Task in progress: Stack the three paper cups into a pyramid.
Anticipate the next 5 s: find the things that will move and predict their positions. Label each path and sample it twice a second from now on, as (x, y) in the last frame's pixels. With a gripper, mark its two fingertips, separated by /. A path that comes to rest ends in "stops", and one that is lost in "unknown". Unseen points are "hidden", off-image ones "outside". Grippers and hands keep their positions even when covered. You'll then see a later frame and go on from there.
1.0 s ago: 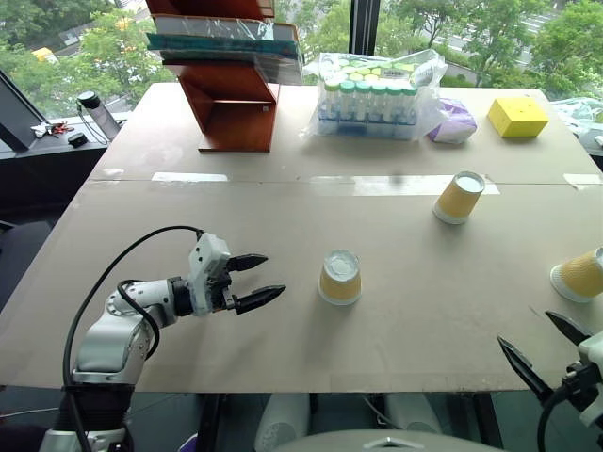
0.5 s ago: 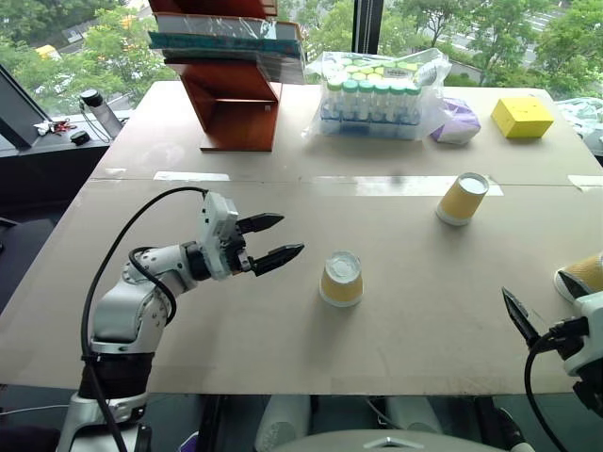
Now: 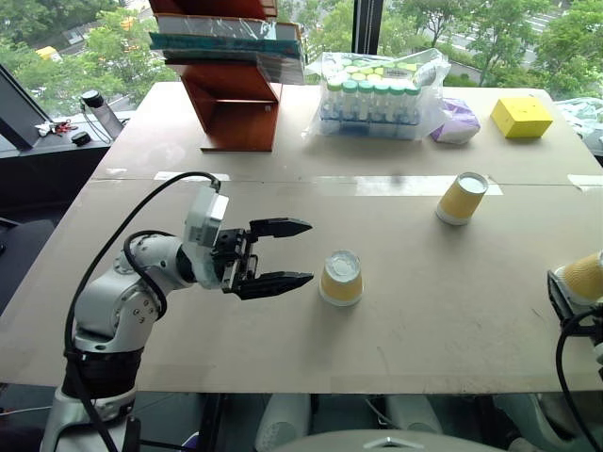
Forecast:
yellow paper cup: (341, 279) (341, 279) (345, 273) (334, 256) (335, 257) (336, 259) (338, 257) (340, 256) (338, 255) stops
left gripper: (313, 227)/(314, 275) (321, 249)/(329, 295) (339, 250)/(345, 281) (314, 229)/(322, 258) (321, 241)/(326, 276) (338, 236)/(345, 267) (318, 241)/(323, 276) (298, 247)/(302, 284) (314, 239)/(312, 285) (354, 216)/(353, 269) (355, 211)/(356, 264)
right gripper: (548, 271)/(600, 262) (441, 341)/(478, 296) (439, 355)/(475, 301) (430, 355)/(467, 304) (427, 358)/(463, 309) (434, 355)/(472, 309) (476, 325)/(526, 295) (518, 295)/(580, 281) (566, 268)/(601, 267) (593, 254)/(601, 254) (584, 262)/(601, 254)

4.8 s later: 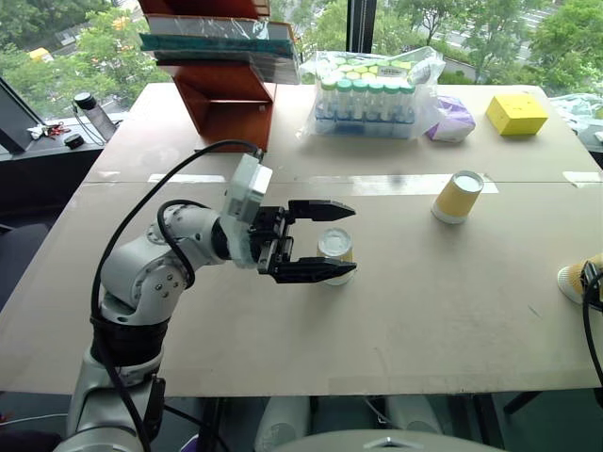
yellow paper cup: (588, 278) (583, 272) (443, 263) (378, 260) stops
yellow paper cup: (457, 197) (457, 197) (457, 197) (457, 197) (457, 197) (457, 197) (458, 196) (403, 194) (357, 217) (354, 229) (358, 227)
left gripper: (356, 213)/(357, 266) (353, 209)/(355, 263) (299, 220)/(307, 261) (277, 227)/(287, 265) (277, 228)/(286, 266) (280, 221)/(291, 260) (277, 219)/(289, 258) (267, 223)/(278, 263) (269, 225)/(279, 265) (271, 230)/(279, 270) (261, 236)/(266, 275)
right gripper: (587, 262)/(601, 256) (580, 263)/(601, 250) (438, 260)/(460, 240) (370, 261)/(393, 236) (386, 241)/(416, 209) (429, 202)/(464, 182) (449, 184)/(480, 175) (392, 192)/(419, 166) (343, 221)/(364, 183) (339, 235)/(358, 195) (349, 230)/(367, 185)

